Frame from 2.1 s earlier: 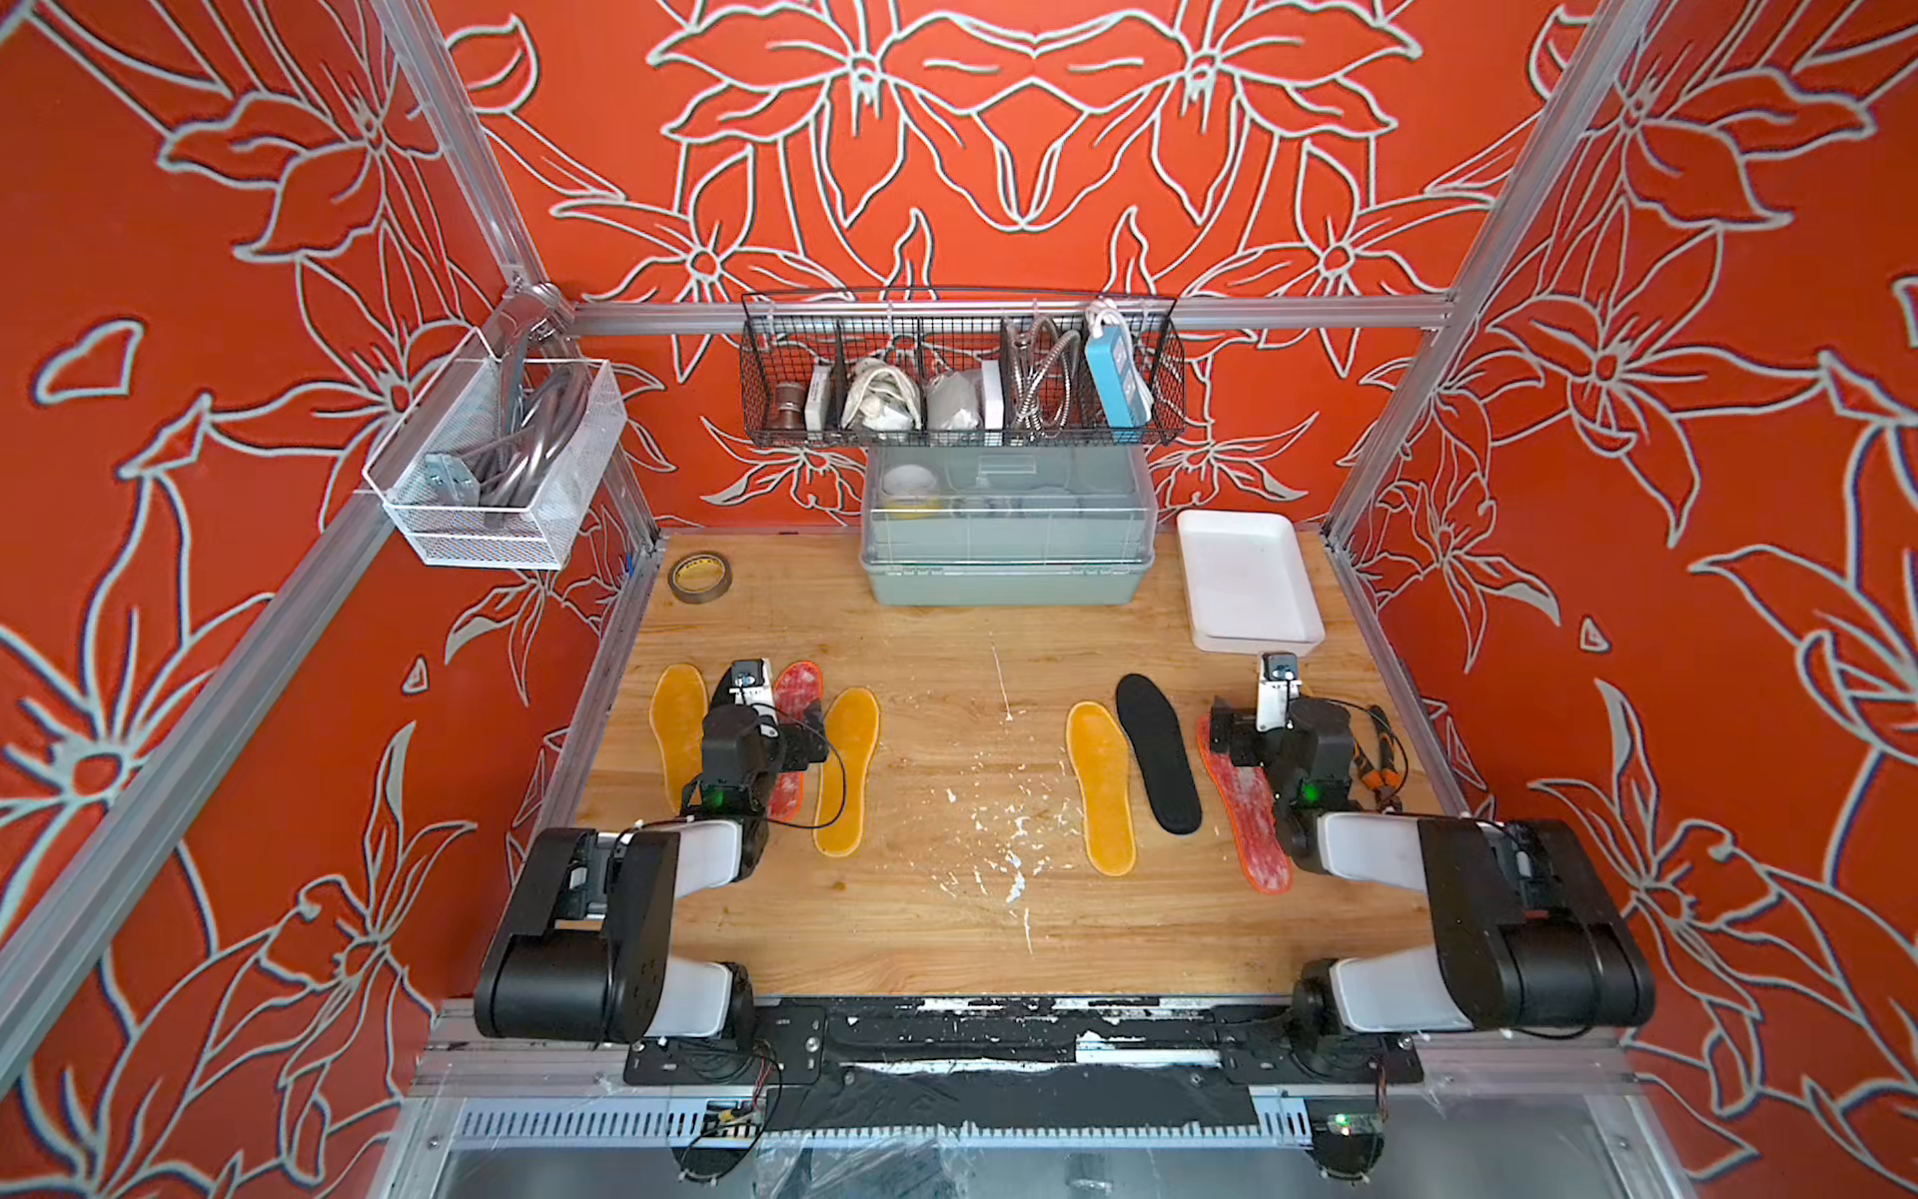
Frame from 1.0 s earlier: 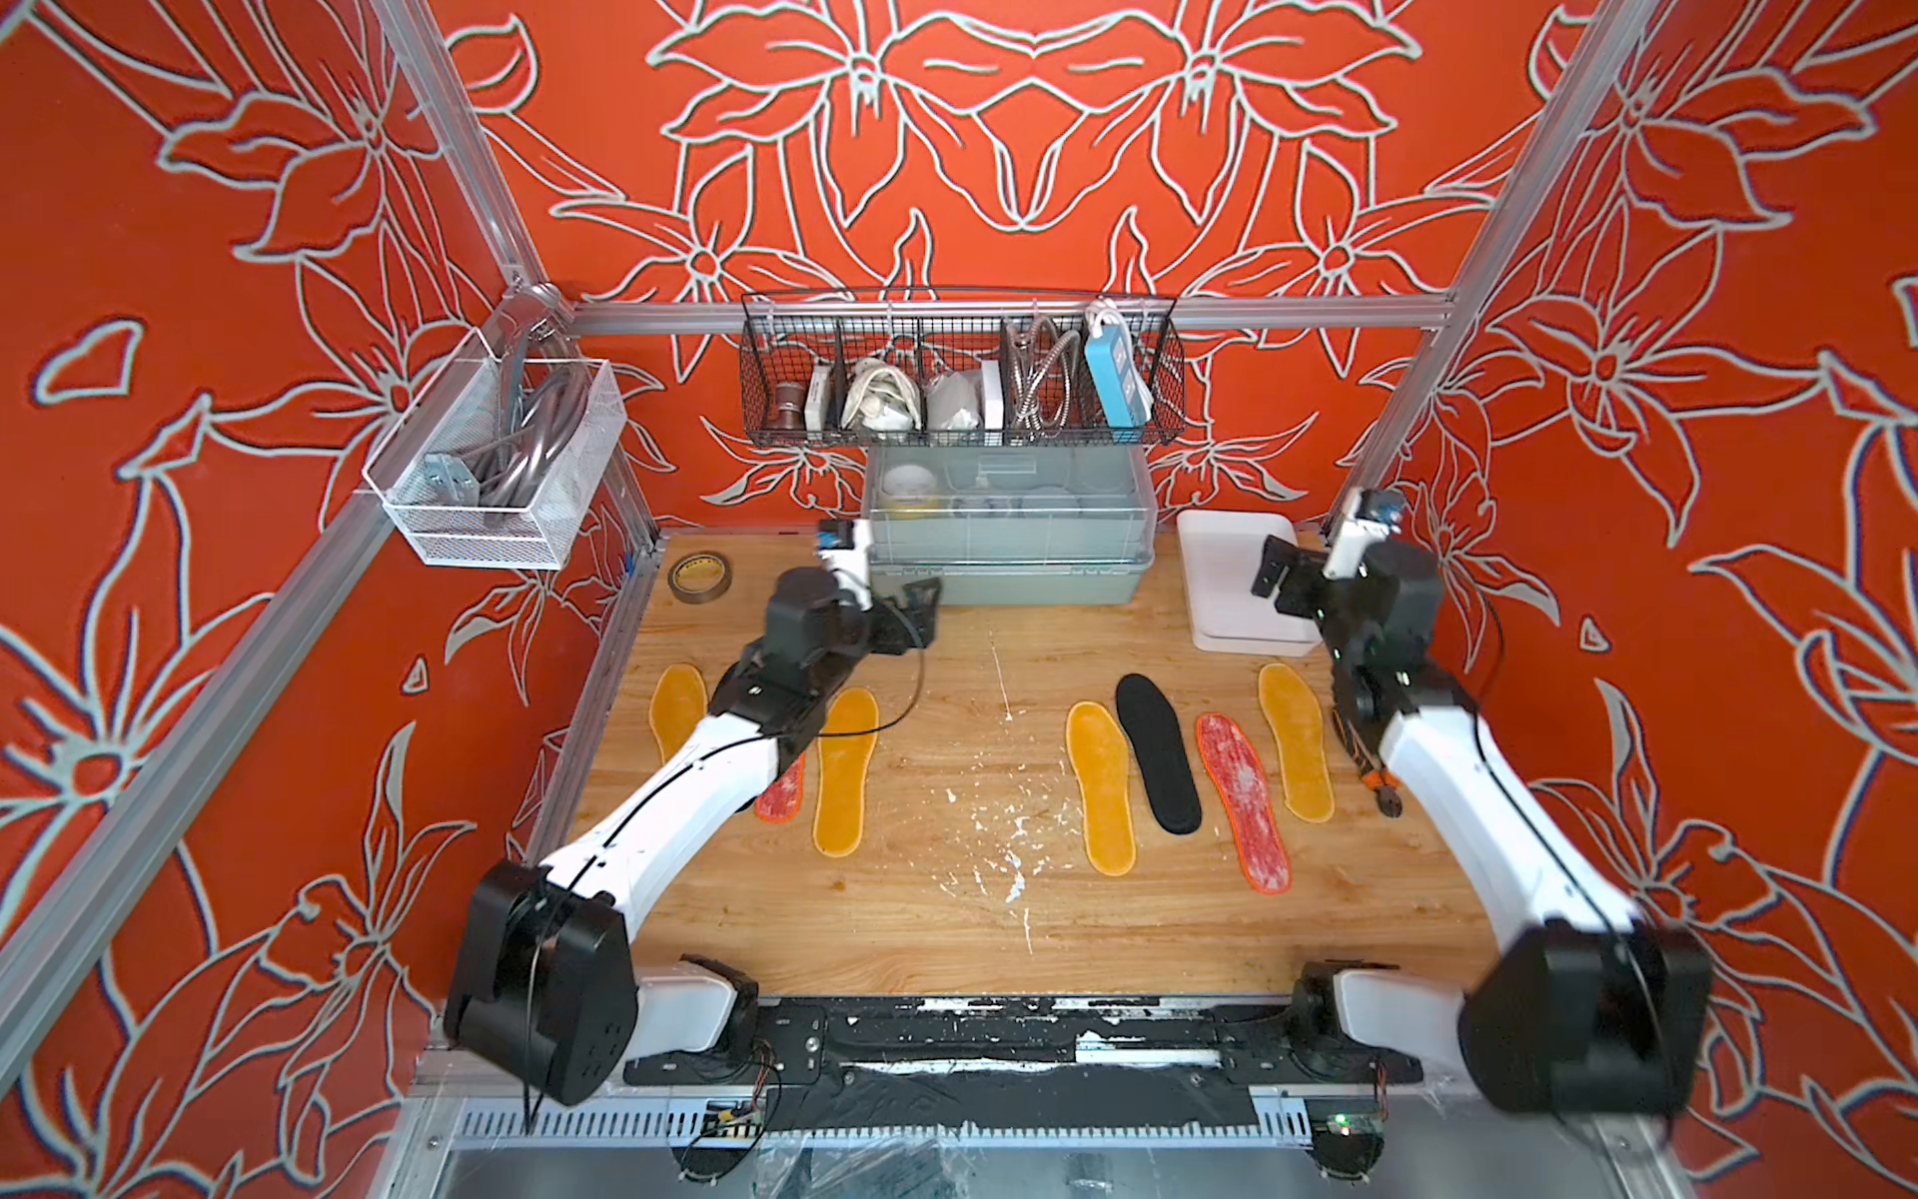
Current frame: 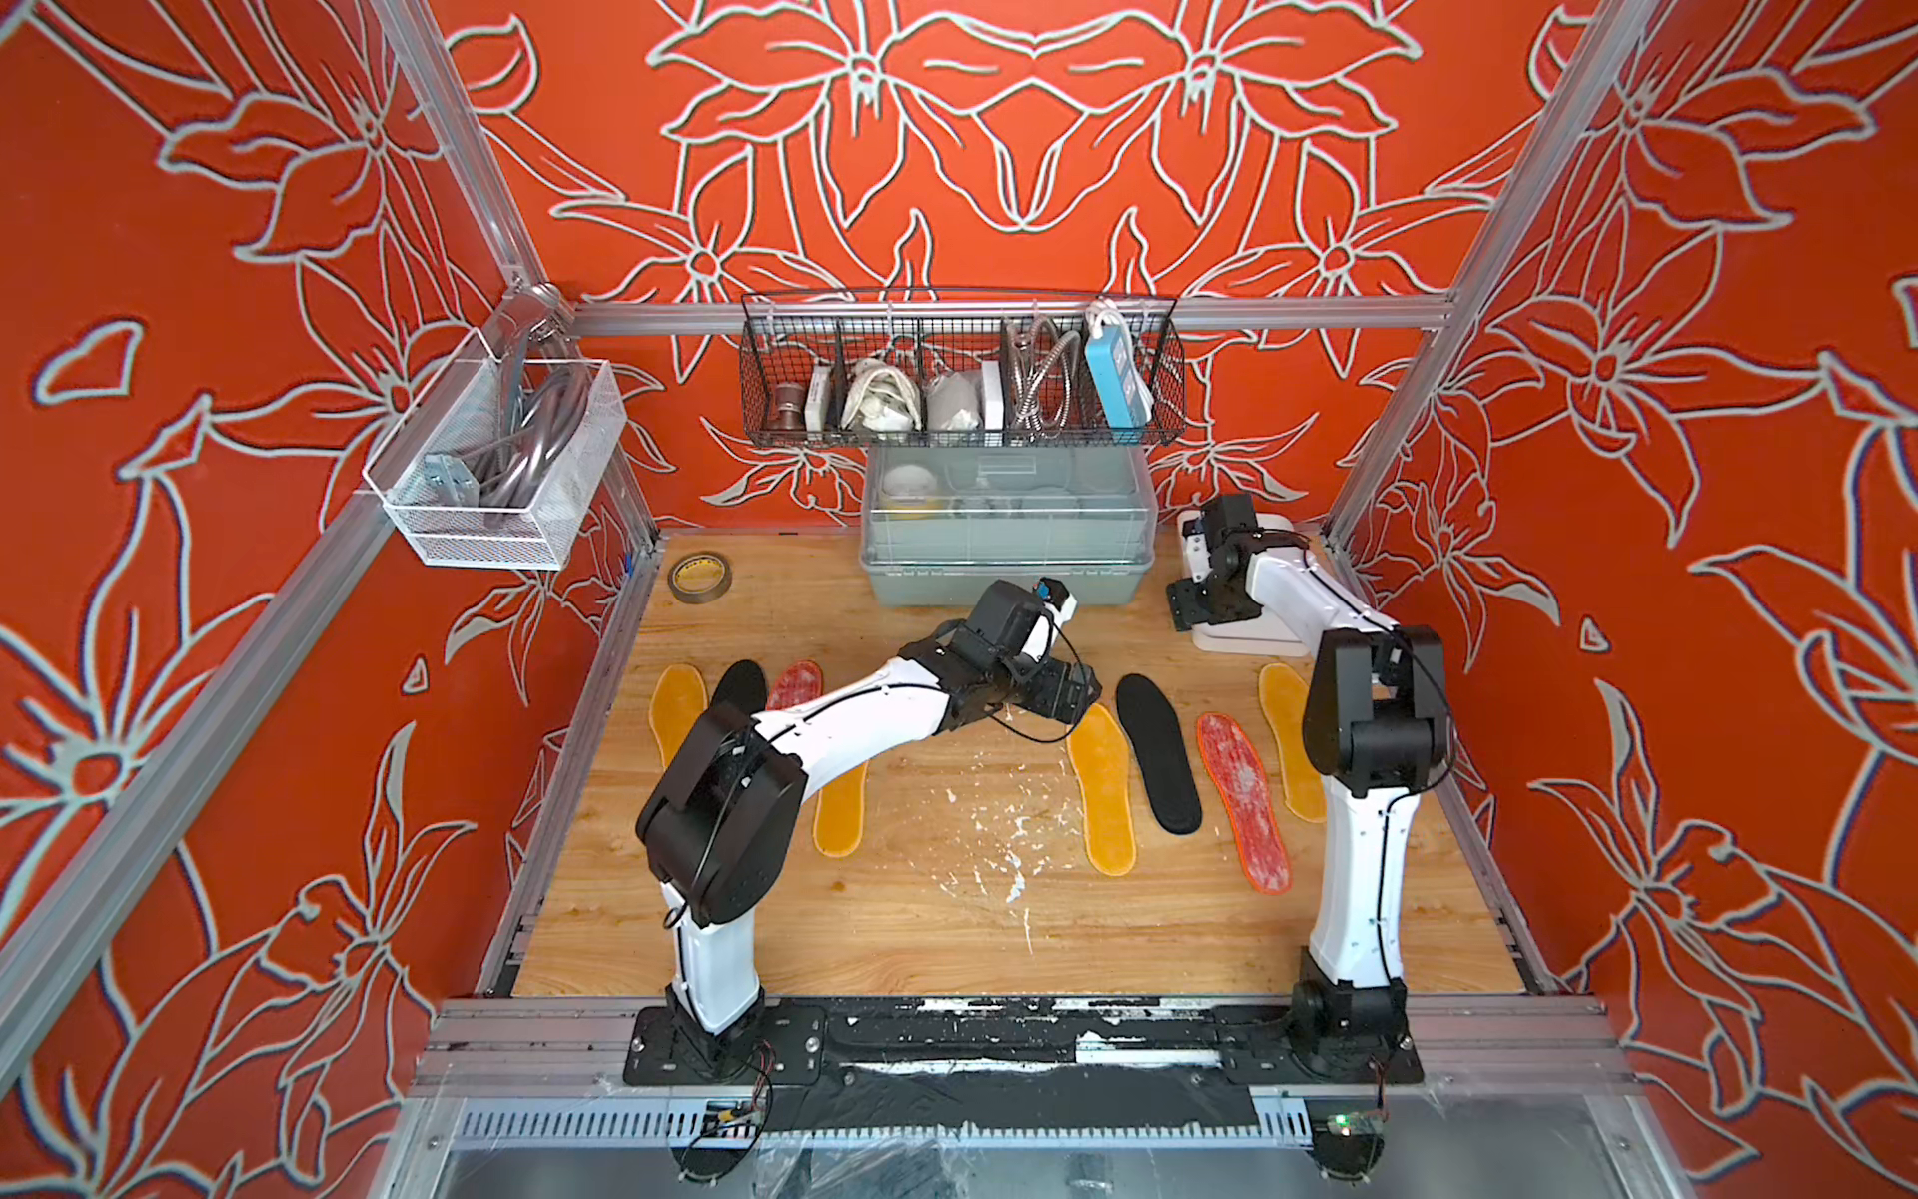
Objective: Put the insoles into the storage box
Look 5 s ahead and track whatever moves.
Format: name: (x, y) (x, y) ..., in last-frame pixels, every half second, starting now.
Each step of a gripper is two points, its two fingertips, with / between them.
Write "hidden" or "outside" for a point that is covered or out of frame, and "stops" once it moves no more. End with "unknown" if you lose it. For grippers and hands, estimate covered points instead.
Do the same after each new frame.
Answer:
white storage box: (1250, 582) (1245, 581) (1256, 567) (1224, 623) (1122, 701) (1011, 716) (985, 723) (989, 734) stops
robot's left gripper: (1044, 672)/(1100, 692) (1050, 679)/(1104, 699) (1017, 673)/(1076, 694) (886, 751)/(951, 768) (813, 797)/(886, 806) (800, 798)/(874, 803) (794, 799)/(868, 803) (794, 799)/(868, 804) (803, 798)/(875, 803) (836, 741)/(896, 728) (826, 757)/(880, 739)
robot's right gripper: (1177, 617)/(1222, 610) (1190, 628)/(1203, 625) (1200, 626)/(1203, 626) (1210, 665)/(1214, 665) (1059, 796)/(1063, 796) (934, 801)/(937, 801) (910, 800)/(913, 800) (908, 803)/(934, 802) (907, 768)/(957, 760) (1084, 723)/(1152, 705) (1090, 763)/(1142, 751)

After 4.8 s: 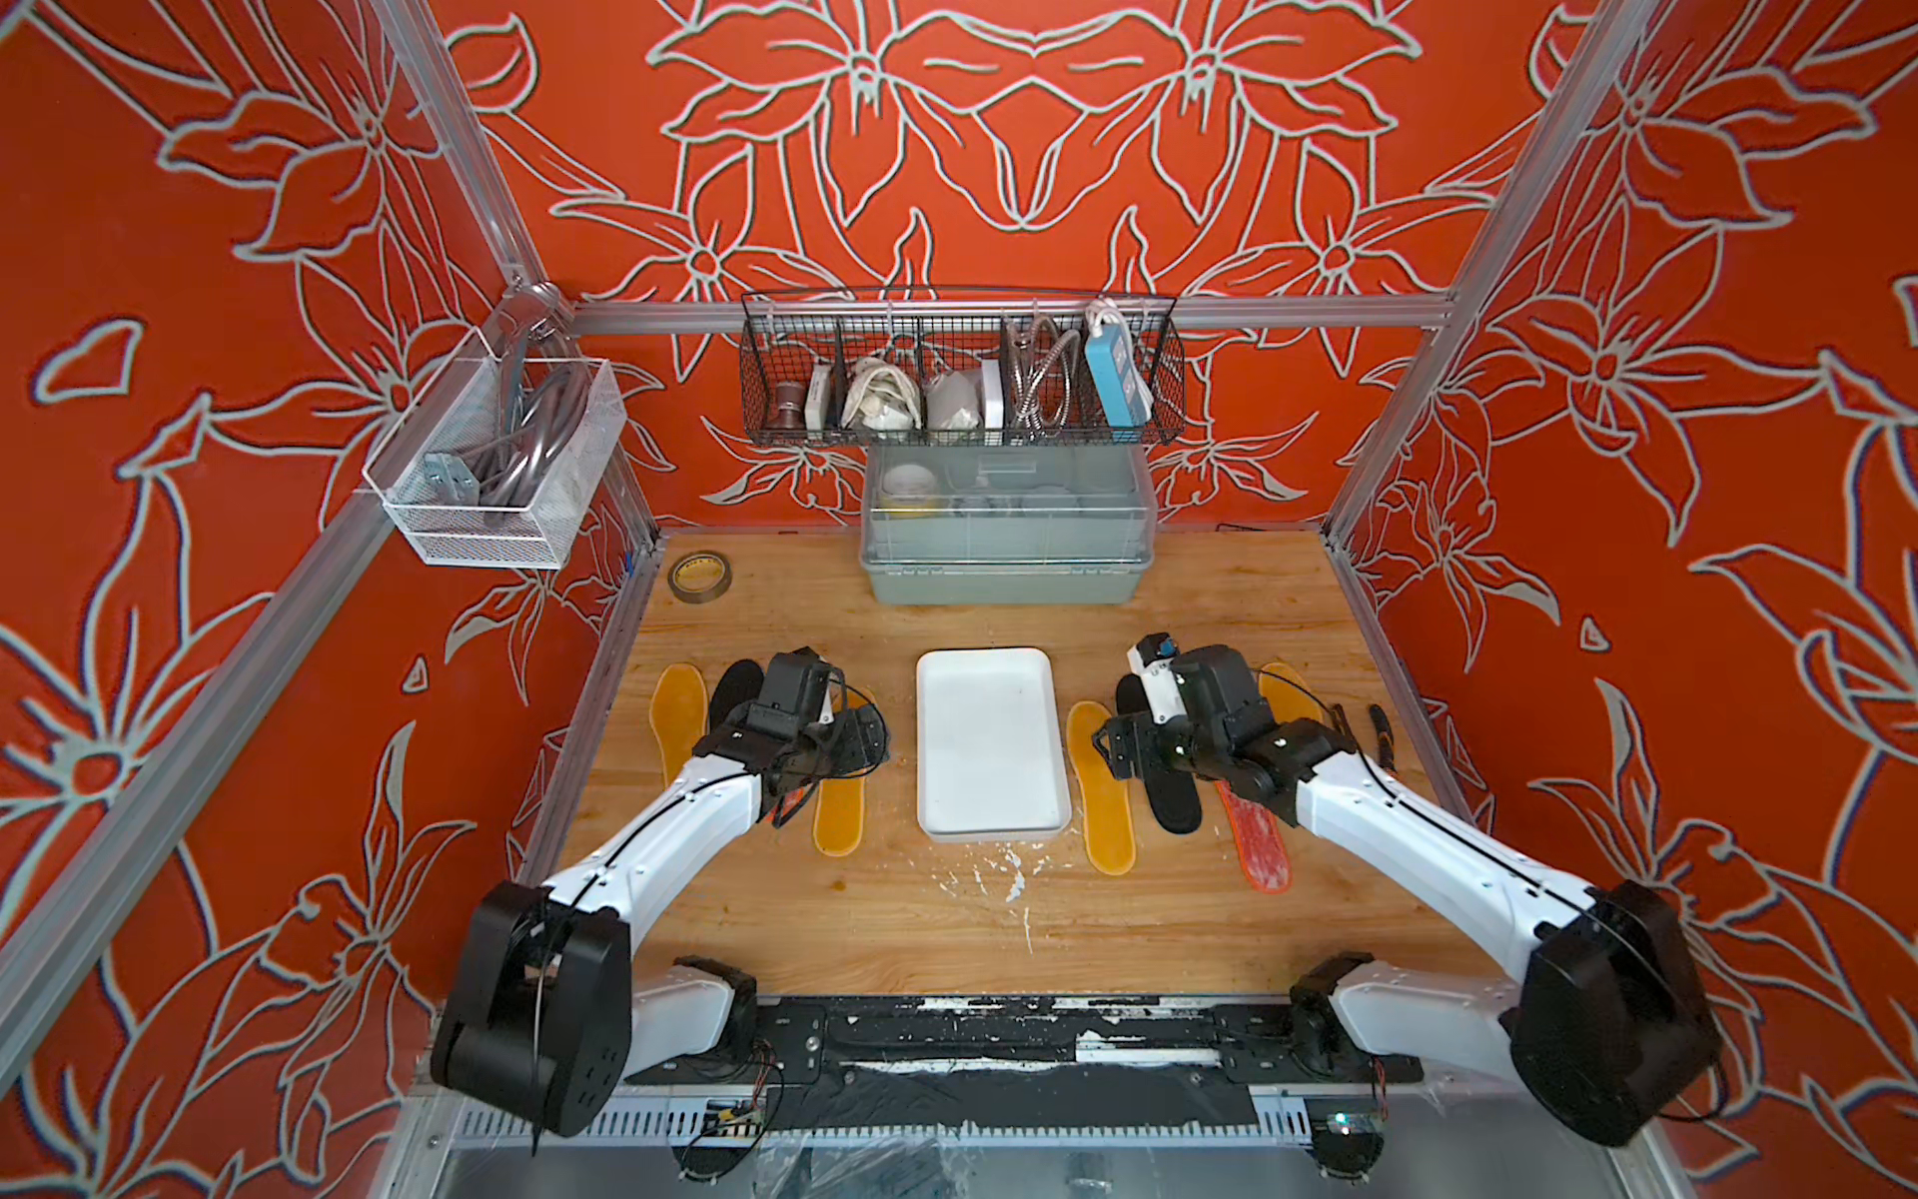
yellow insole: (845, 770) (845, 770) (845, 770) (845, 770) (845, 770) (852, 770) (856, 770) (859, 770) (863, 773) (869, 758) (923, 740)
robot's left gripper: (831, 753)/(888, 734) (818, 758)/(874, 739) (823, 760)/(867, 747) (818, 760)/(862, 747) (817, 768)/(855, 757) (830, 768)/(851, 761) (820, 771)/(852, 760) (839, 762)/(841, 761) (842, 762)/(844, 761) (848, 750)/(850, 749) (902, 733)/(904, 732)

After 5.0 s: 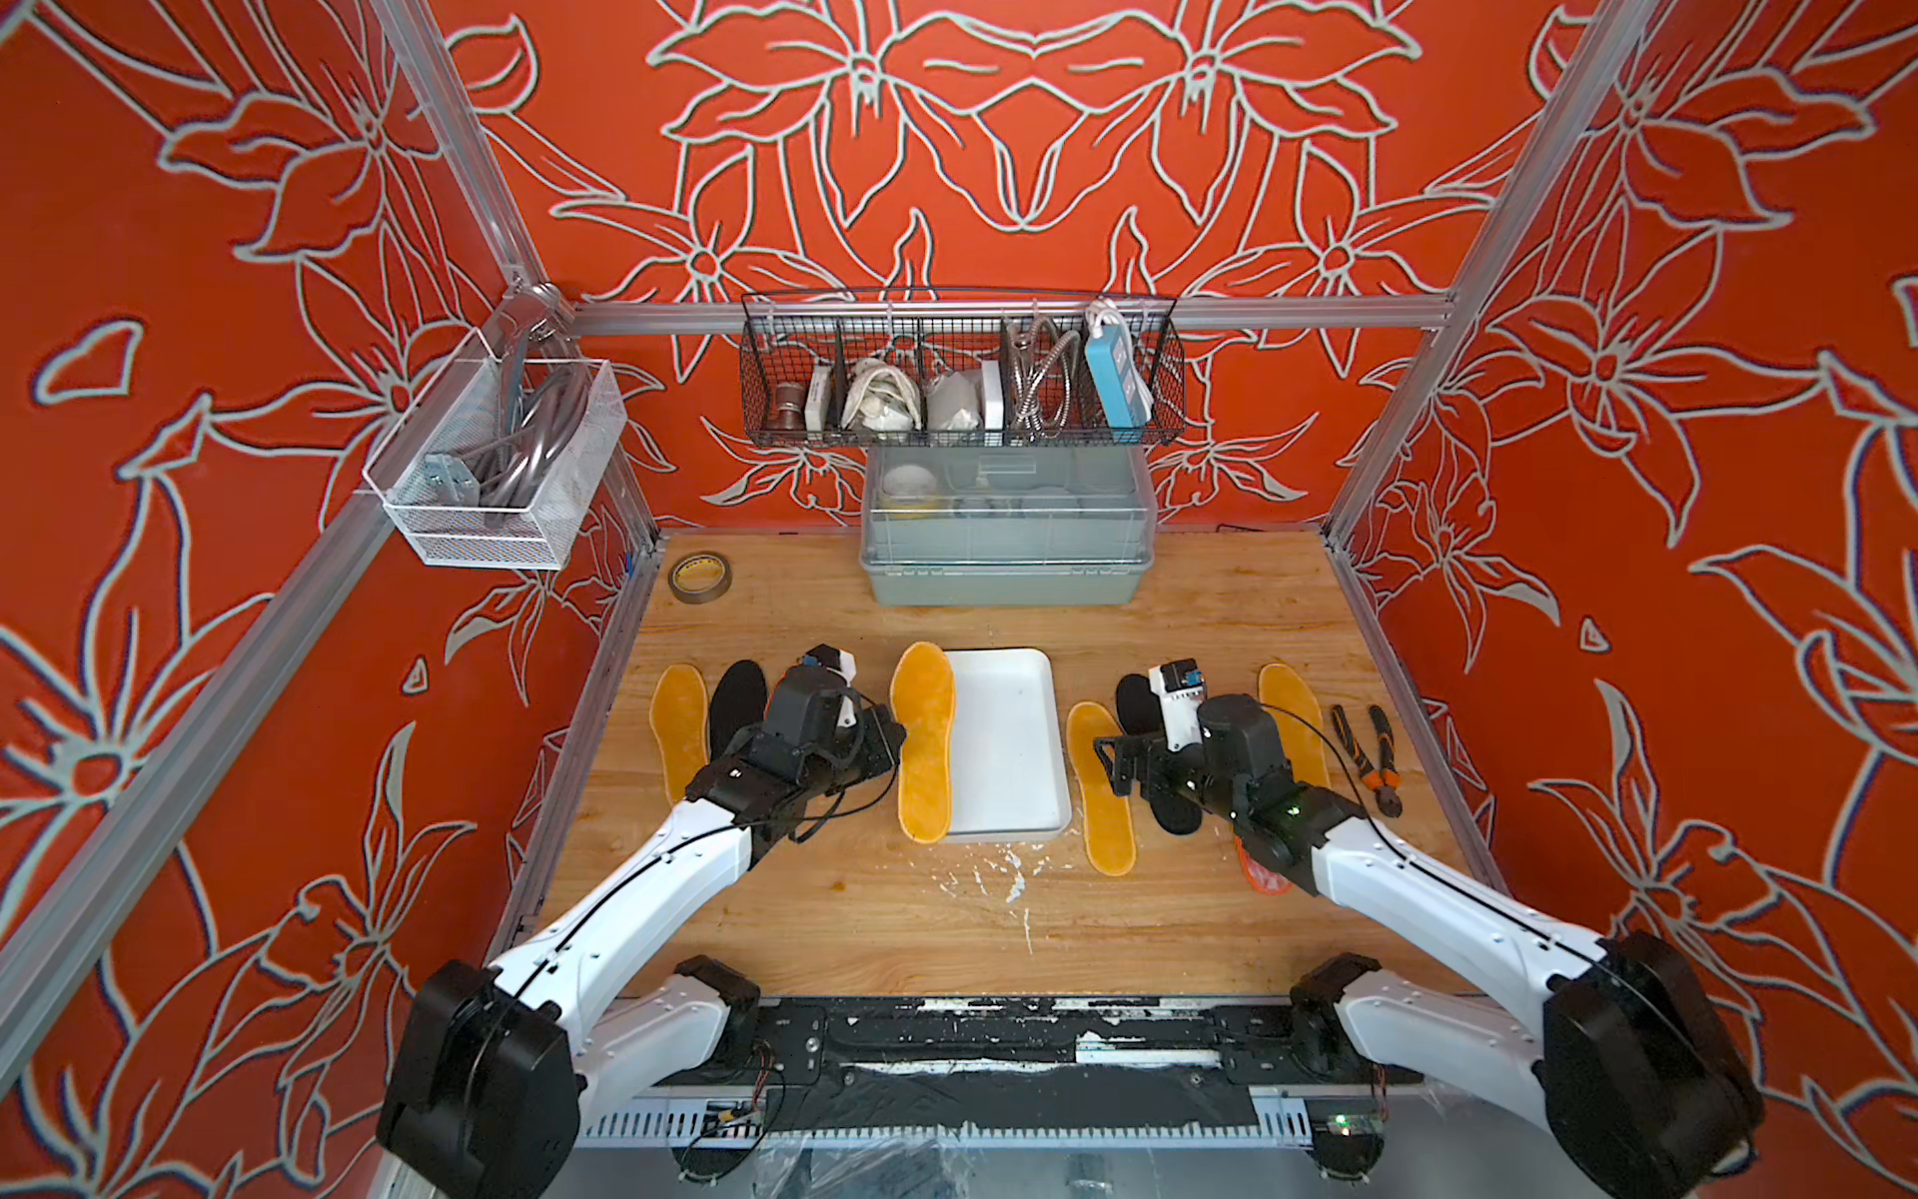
robot's left gripper: (902, 733)/(904, 732) (940, 724)/(942, 724) (941, 738)/(943, 738) (940, 737)/(942, 736) (932, 736)/(947, 730) (913, 723)/(962, 728) (927, 786)/(974, 817) stops
robot's right gripper: (1096, 742)/(1159, 729) (1096, 743)/(1159, 730) (1097, 743)/(1160, 730) (1097, 743)/(1160, 730) (1097, 744)/(1160, 731) (1107, 750)/(1165, 746) (1108, 799)/(1146, 799) (1097, 790)/(1134, 791) (1093, 783)/(1122, 785) (1111, 781)/(1114, 781) (1127, 770)/(1130, 770)

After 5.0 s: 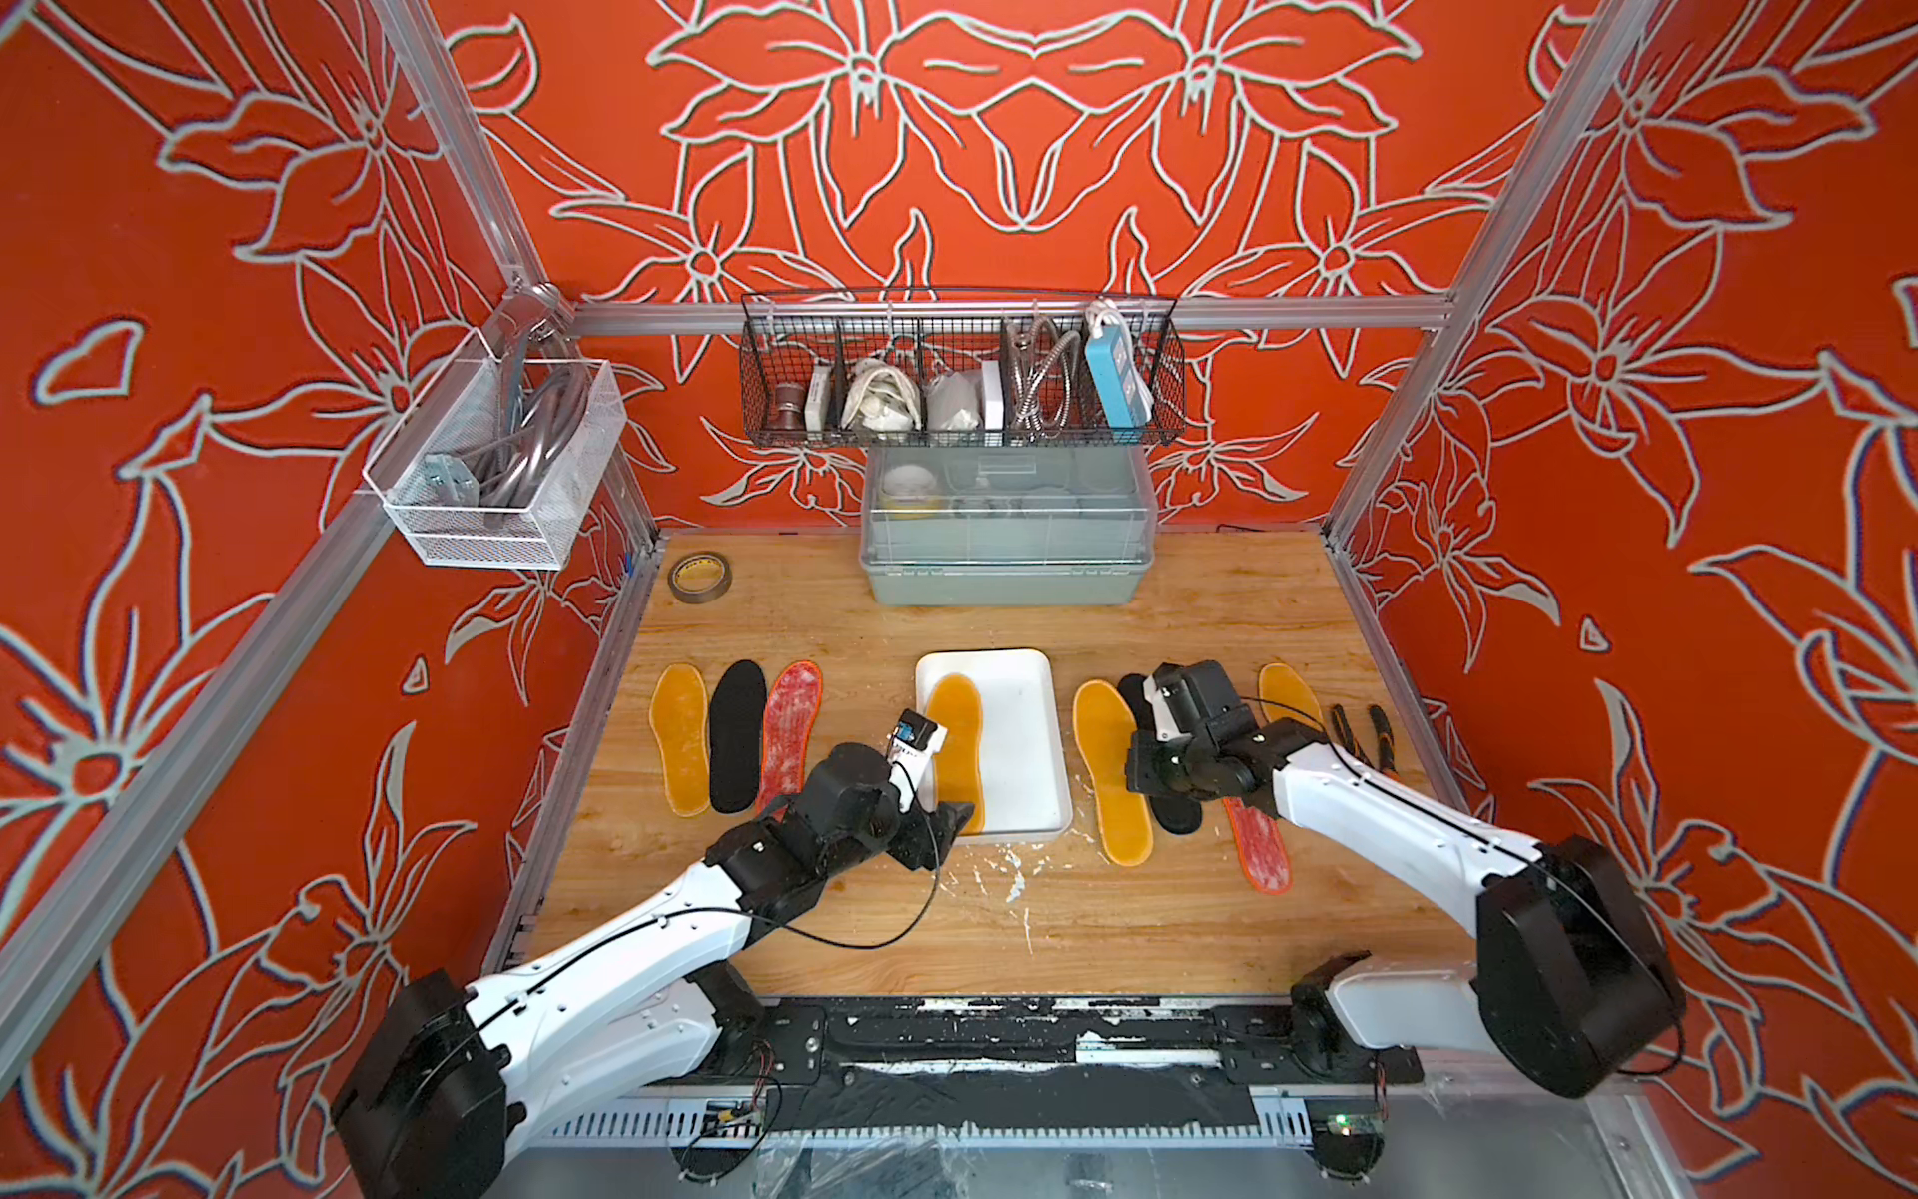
yellow insole: (1112, 770) (1097, 749) (1025, 731) (1022, 743) stops
robot's left gripper: (922, 778)/(971, 810) (908, 773)/(958, 803) (903, 771)/(954, 800) (903, 770)/(954, 799) (903, 771)/(954, 800) (900, 769)/(951, 797) (849, 751)/(900, 754) (803, 716)/(852, 699) (803, 746)/(846, 728) (821, 751)/(861, 735) (845, 761)/(886, 741)
robot's right gripper: (1127, 770)/(1130, 770) (1112, 749)/(1114, 750) (1042, 727)/(1045, 727) (1037, 738)/(1040, 738) (1034, 734)/(1043, 735) (1036, 738)/(1049, 739) (1086, 724)/(1131, 717) (1111, 773)/(1153, 766) (1122, 756)/(1170, 744) stops

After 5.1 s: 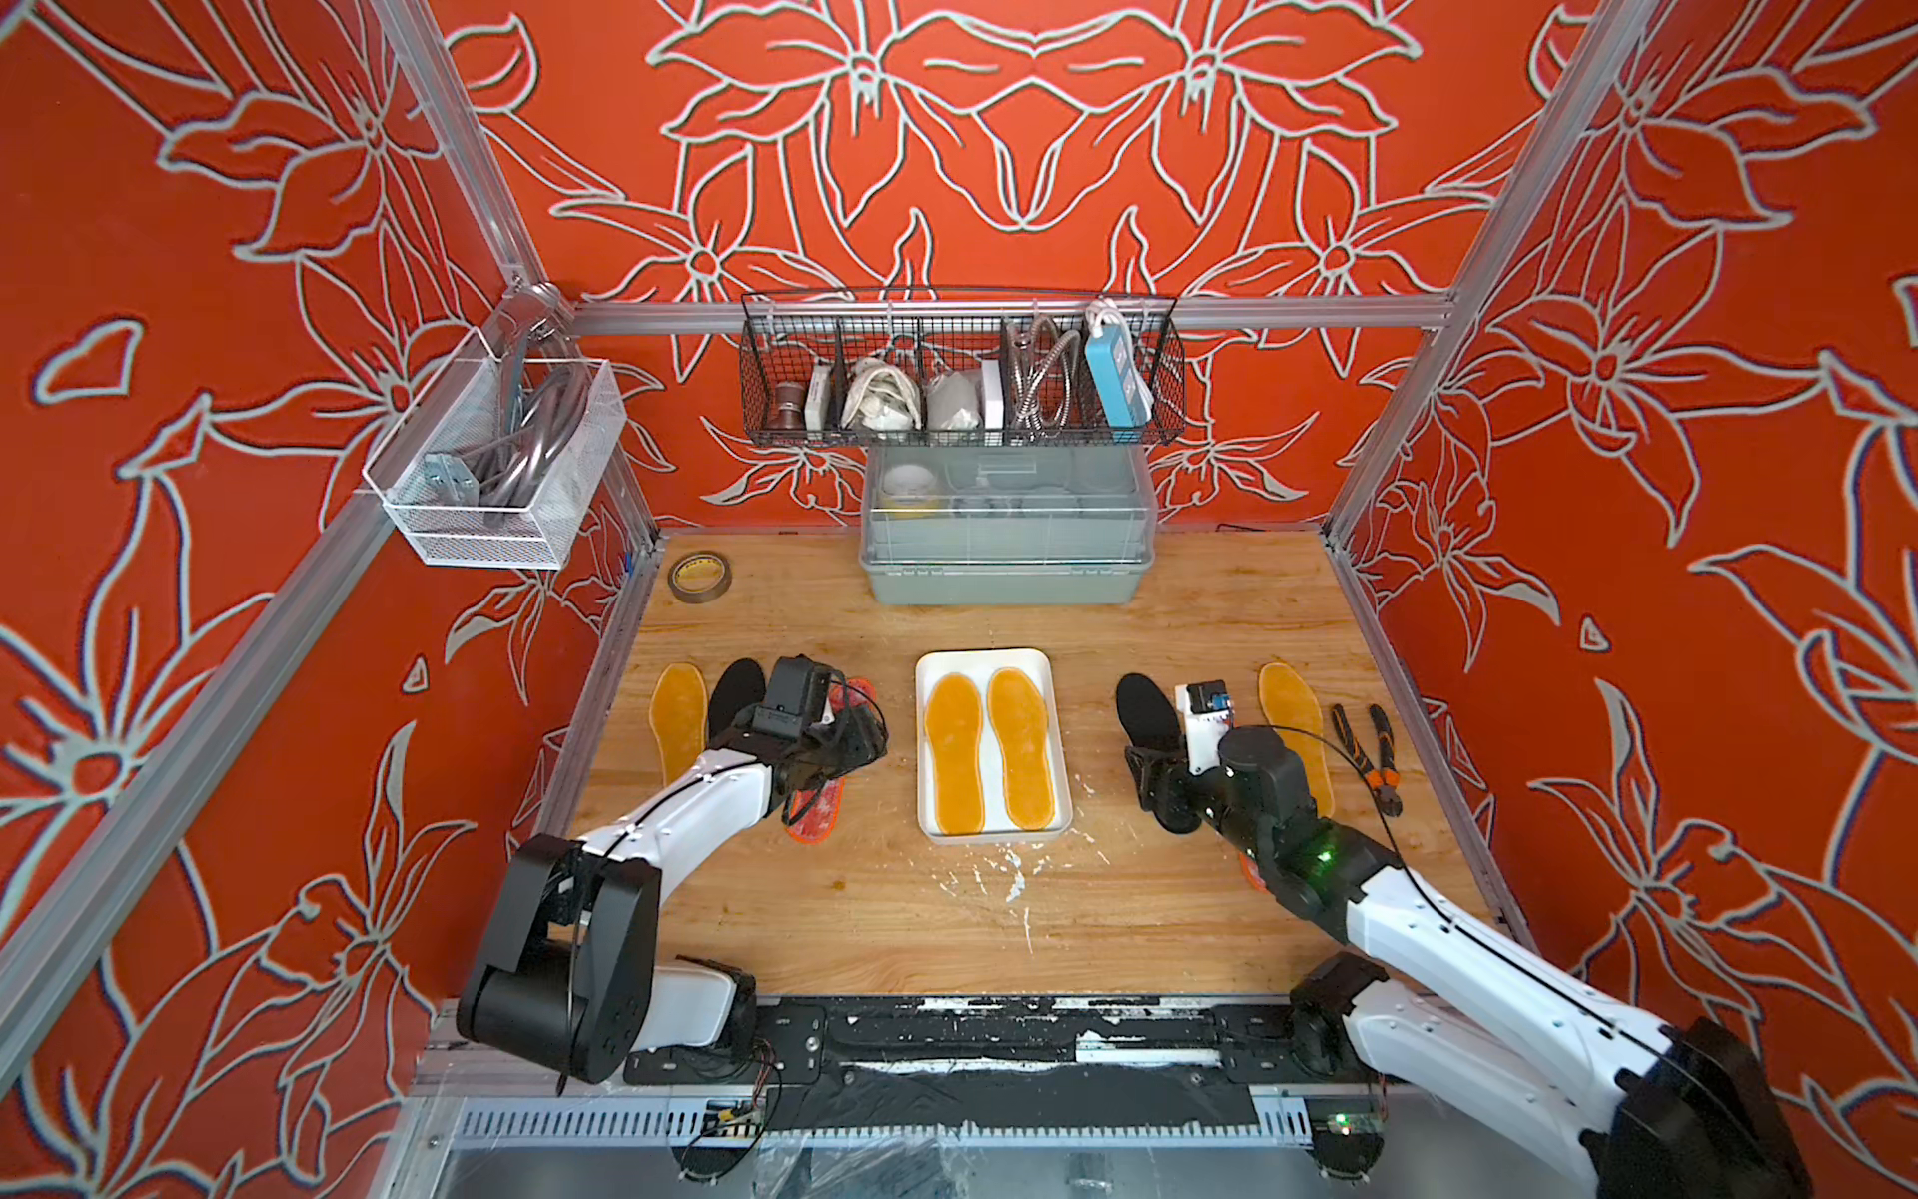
red patterned insole: (827, 758) (834, 758) (842, 758) (842, 758) (843, 758) (846, 758) (851, 757) (862, 751) (864, 742) (906, 736) (935, 730)
robot's left gripper: (842, 754)/(883, 733) (794, 788)/(842, 760) (814, 803)/(858, 781) (807, 775)/(847, 752) (807, 766)/(844, 746) (824, 754)/(830, 751) (833, 753)/(836, 752) (841, 740)/(843, 739) (835, 727)/(837, 726) (889, 729)/(891, 728) (916, 722)/(919, 721)
robot's right gripper: (1127, 750)/(1179, 741) (1123, 755)/(1173, 745) (1121, 758)/(1171, 748) (1090, 776)/(1139, 756) (1078, 777)/(1127, 754) (1076, 779)/(1124, 756) (1075, 779)/(1124, 755) (1076, 778)/(1125, 755) (1073, 776)/(1135, 748) (1079, 763)/(1143, 736) (1079, 762)/(1144, 735)

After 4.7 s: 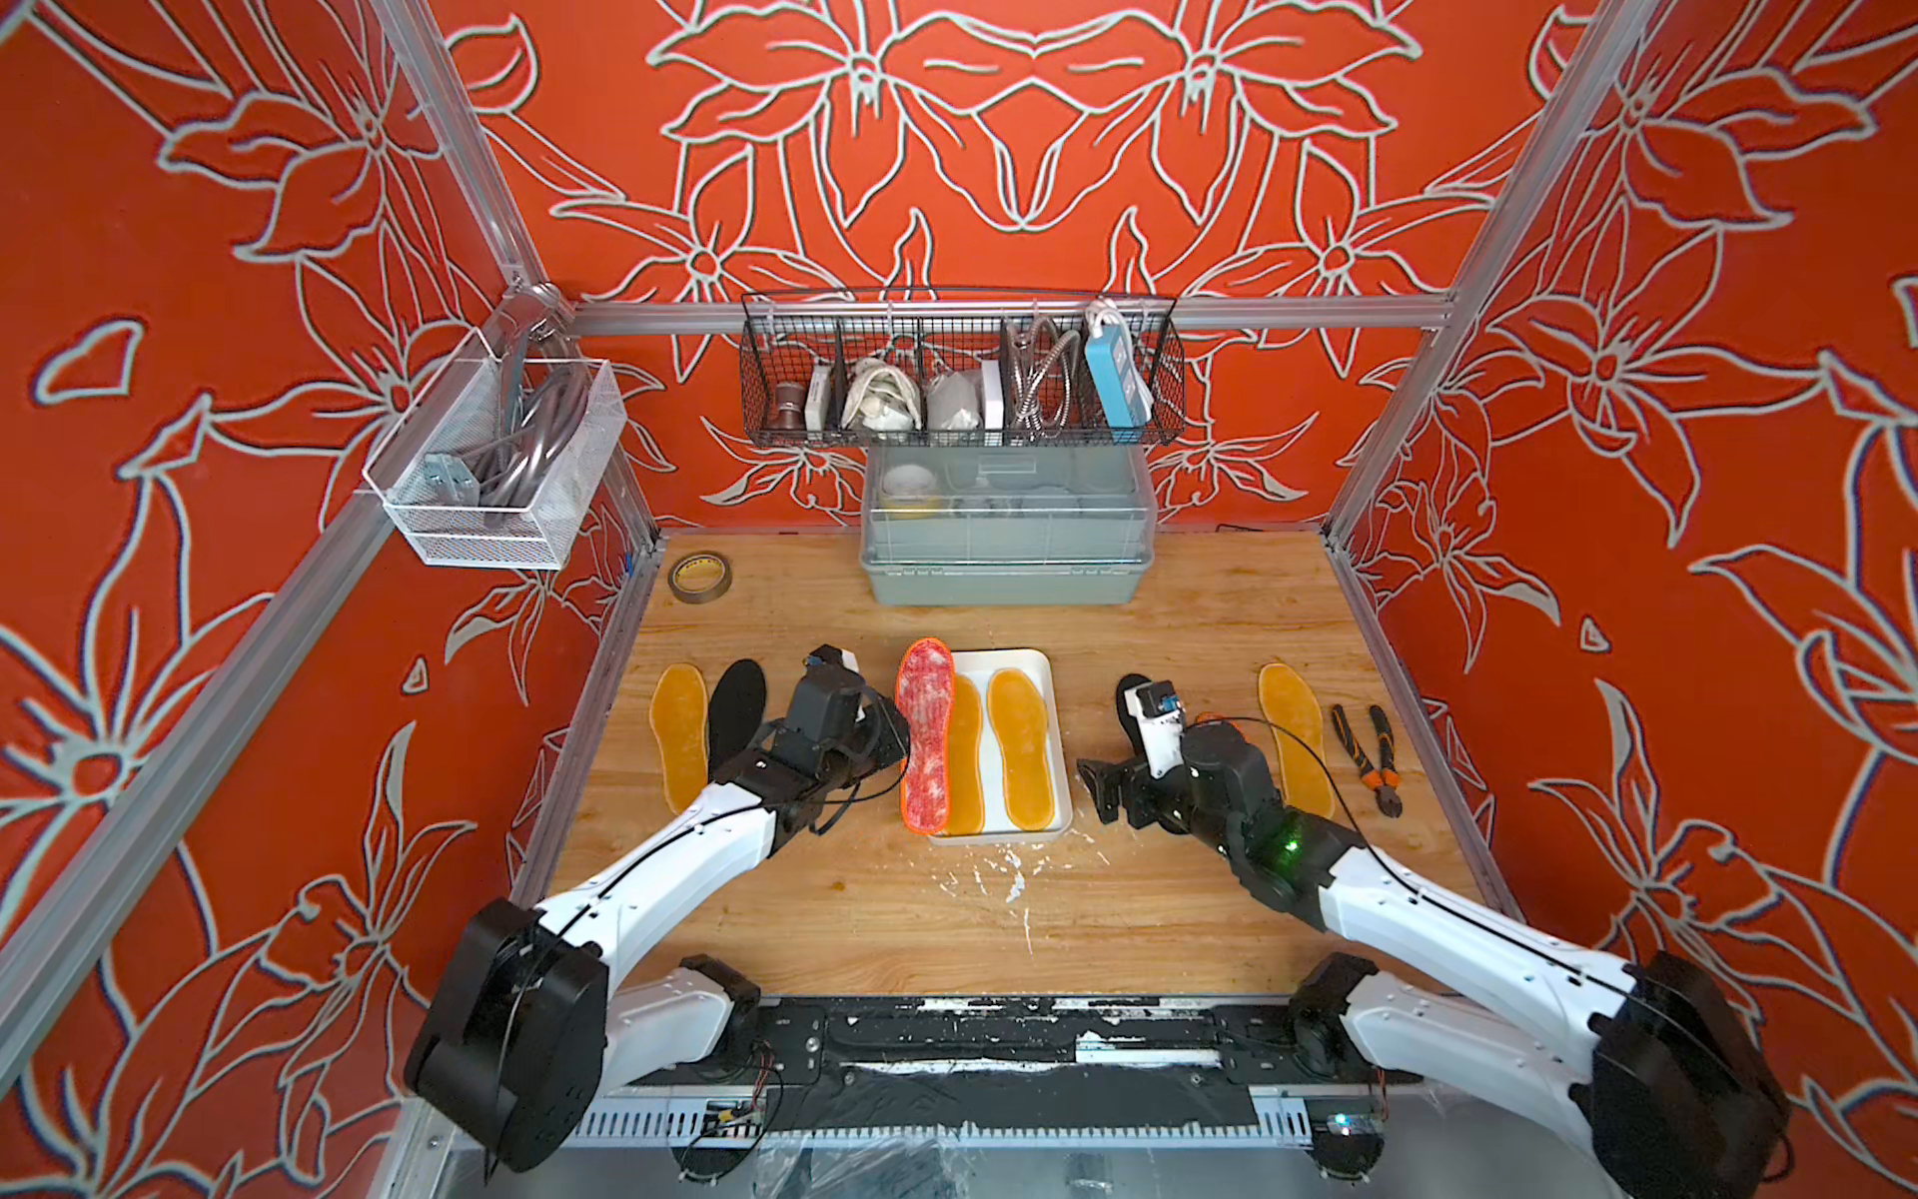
robot's left gripper: (904, 726)/(906, 725) (918, 717)/(920, 716) (930, 723)/(932, 722) (933, 731)/(935, 730) (933, 732)/(935, 731) (933, 732)/(935, 731) (928, 737)/(942, 730) (927, 709)/(963, 701) (1035, 742)/(1073, 767) (1041, 795)/(1076, 829) (1038, 791)/(1074, 826)
robot's right gripper: (1079, 762)/(1144, 736) (1079, 762)/(1144, 736) (1078, 765)/(1142, 739) (1077, 767)/(1142, 740) (1077, 768)/(1141, 742) (1077, 769)/(1141, 742) (1076, 772)/(1140, 745) (1097, 729)/(1167, 715) (1224, 751)/(1281, 772) (1228, 786)/(1274, 808) (1213, 782)/(1250, 803)

